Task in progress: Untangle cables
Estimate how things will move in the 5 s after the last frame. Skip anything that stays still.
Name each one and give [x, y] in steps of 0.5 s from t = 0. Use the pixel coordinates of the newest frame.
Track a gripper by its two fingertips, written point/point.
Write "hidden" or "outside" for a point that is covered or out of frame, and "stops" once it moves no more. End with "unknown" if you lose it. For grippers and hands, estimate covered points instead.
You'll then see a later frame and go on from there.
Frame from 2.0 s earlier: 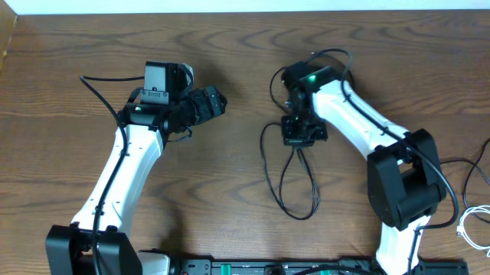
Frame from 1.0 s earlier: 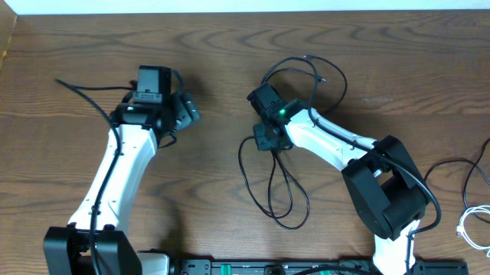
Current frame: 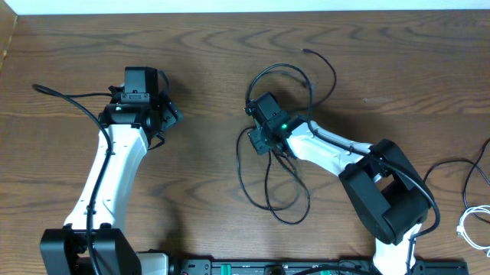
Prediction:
long black cable: [283, 144] [284, 137] [327, 108] [424, 86] [455, 112] [480, 133] [475, 128] [471, 125] [471, 125] [471, 125] hidden
robot's left gripper: [138, 133]/[168, 113] [138, 133]/[168, 113] [138, 133]/[168, 113] [138, 133]/[168, 113] [138, 134]/[168, 114] [138, 135]/[168, 116] [138, 135]/[168, 115] [138, 135]/[168, 115] [145, 120]/[176, 103] [164, 143]/[200, 139] [134, 153]/[174, 142]
robot's right gripper: [261, 136]/[261, 136] [268, 136]/[268, 136] [331, 69]/[331, 69] [484, 42]/[484, 42] outside outside outside outside outside [387, 88]/[426, 91] [384, 112]/[426, 112]

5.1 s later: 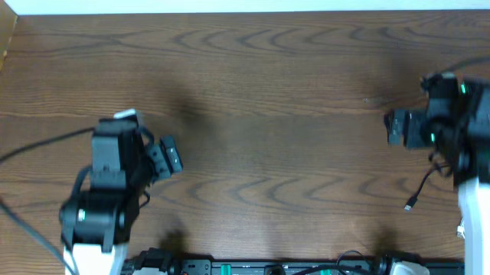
robot's left gripper: [133, 155]/[173, 144] [132, 165]/[172, 153] [132, 165]/[172, 154] [132, 165]/[172, 154] [132, 165]/[172, 154] [132, 165]/[172, 154] [132, 165]/[172, 154] [132, 165]/[172, 154] [121, 159]/[161, 147] [128, 159]/[164, 150] [127, 150]/[166, 145]
robot's right gripper: [386, 118]/[431, 118] [385, 155]/[431, 154] [383, 163]/[429, 162] [385, 140]/[441, 130] [377, 146]/[431, 138] [362, 154]/[408, 146] [361, 157]/[404, 149] stops

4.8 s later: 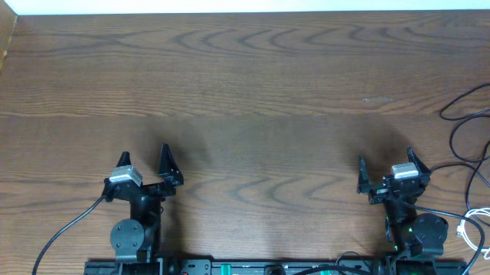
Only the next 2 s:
robot's left gripper: [128, 152]/[165, 146] [133, 152]/[172, 150] [140, 157]/[178, 155] stops

